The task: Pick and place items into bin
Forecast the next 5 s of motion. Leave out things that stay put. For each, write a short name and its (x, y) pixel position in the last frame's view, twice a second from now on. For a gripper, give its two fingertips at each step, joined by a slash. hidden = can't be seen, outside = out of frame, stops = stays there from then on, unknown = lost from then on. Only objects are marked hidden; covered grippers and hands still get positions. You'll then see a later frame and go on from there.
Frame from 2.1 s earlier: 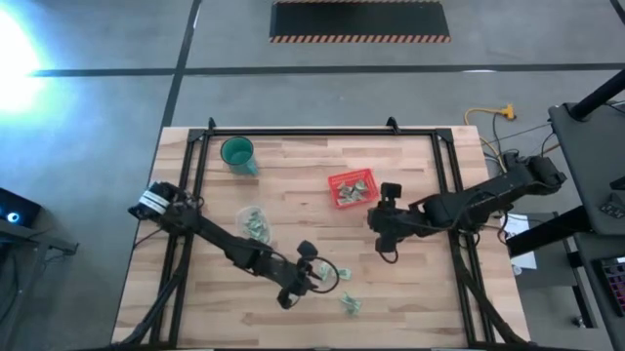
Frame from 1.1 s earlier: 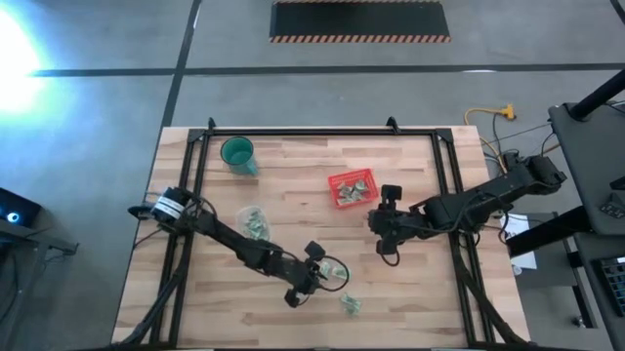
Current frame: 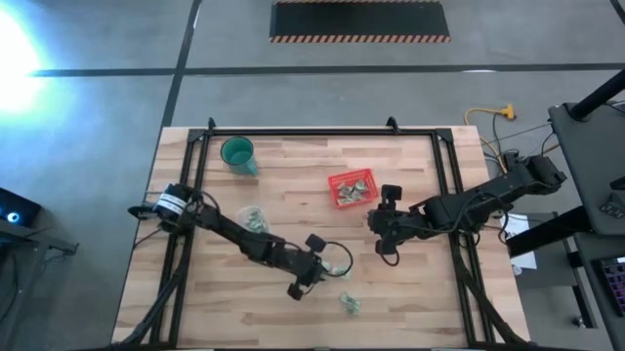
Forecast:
robot's left gripper: (328, 272)/(325, 278) (327, 270)/(324, 276) (324, 273)/(322, 279) (327, 276)/(326, 280) (326, 278)/(326, 278) (327, 267)/(327, 267) (315, 250)/(315, 250) (281, 228)/(281, 228) (261, 223)/(261, 223) (258, 223)/(259, 225) (259, 225)/(262, 233)

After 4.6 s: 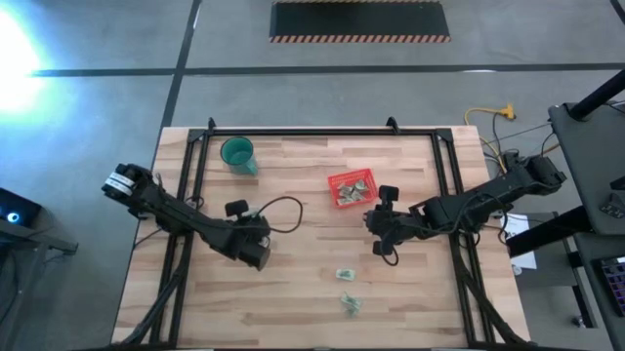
robot's left gripper: (258, 222)/(259, 226) (260, 227)/(262, 235) (261, 231)/(264, 239) stops
robot's right gripper: (365, 218)/(365, 215) (361, 240)/(360, 237) (349, 269)/(348, 266) (341, 280)/(339, 276) (342, 285)/(337, 274) (341, 281)/(336, 270) (340, 280)/(335, 269) (340, 278)/(337, 270) (341, 274)/(340, 272) (341, 271)/(341, 271) (343, 231)/(343, 231)

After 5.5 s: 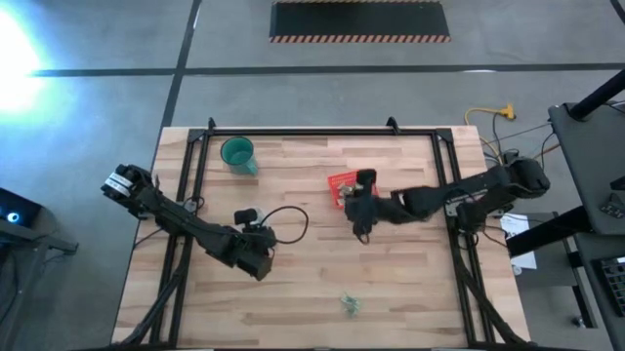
robot's right gripper: (345, 196)/(345, 196) (351, 181)/(351, 181) (352, 179)/(352, 178) (349, 180)/(350, 174) (353, 180)/(355, 173) (358, 225)/(357, 218) (368, 292)/(365, 286) (356, 306)/(353, 301) (349, 313)/(344, 305) stops

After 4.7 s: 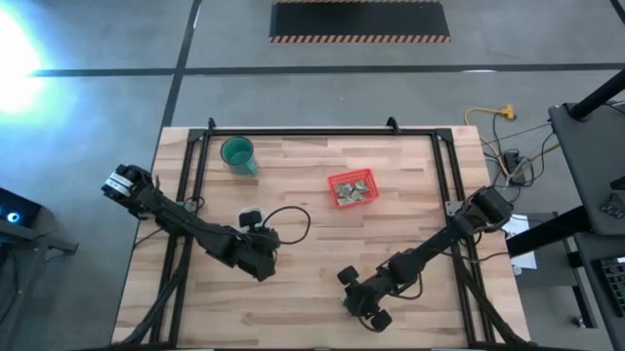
small green wrapped packet: (351, 307) (351, 307) hidden hidden hidden hidden hidden hidden hidden (348, 190) (348, 190)
robot's right gripper: (351, 314)/(345, 306) (349, 314)/(344, 307) (347, 314)/(343, 307) (345, 311)/(345, 311) (349, 297)/(349, 297) (340, 245)/(340, 245) (346, 195)/(346, 195) (350, 181)/(351, 180) (352, 186)/(353, 177) (351, 241)/(349, 232) (356, 281)/(352, 273)

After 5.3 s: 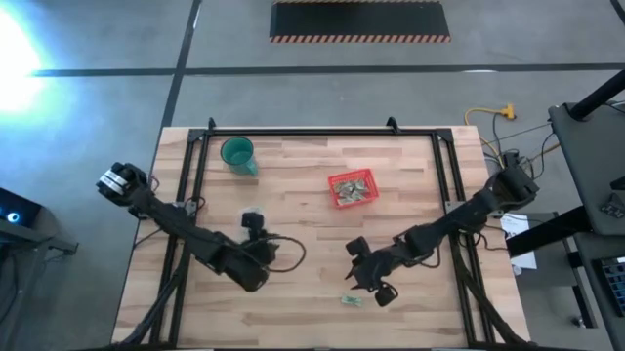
small green wrapped packet: (352, 300) (352, 300) (352, 300) (352, 300) (352, 300) (352, 299) (352, 298) (352, 283) hidden (348, 188) (349, 190)
robot's left gripper: (279, 236)/(279, 244) (267, 240)/(267, 250) (266, 243)/(265, 253) stops
robot's right gripper: (350, 287)/(346, 280) (349, 295)/(345, 287) (348, 299)/(342, 287) (350, 303)/(343, 291) (350, 303)/(344, 294) (348, 300)/(346, 297) (347, 299)/(347, 298) (349, 288)/(349, 288) (342, 229)/(342, 229) (344, 190)/(344, 190) (349, 180)/(349, 179)

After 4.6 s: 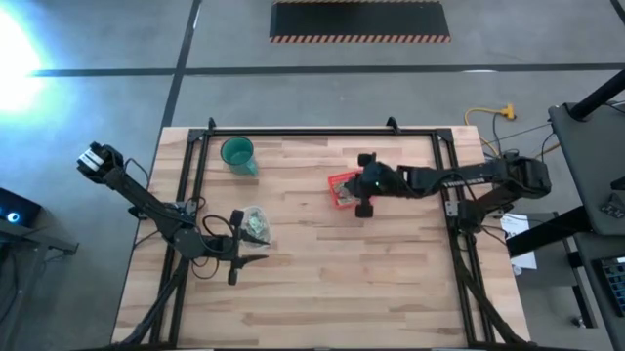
robot's left gripper: (269, 245)/(268, 255) (269, 245)/(268, 255) (269, 243)/(269, 253) (274, 208)/(276, 218) (268, 183)/(270, 193) (248, 191)/(250, 201) (242, 196)/(243, 206) (243, 197)/(244, 207) (244, 199)/(245, 208) (246, 204)/(247, 213) (248, 207)/(248, 216)
robot's right gripper: (345, 186)/(345, 186) (350, 181)/(350, 178) (348, 173)/(350, 164) (371, 177)/(371, 167) (380, 187)/(379, 177) (396, 193)/(395, 184) (405, 199)/(405, 192) (402, 208)/(401, 201) (398, 209)/(398, 203) stops

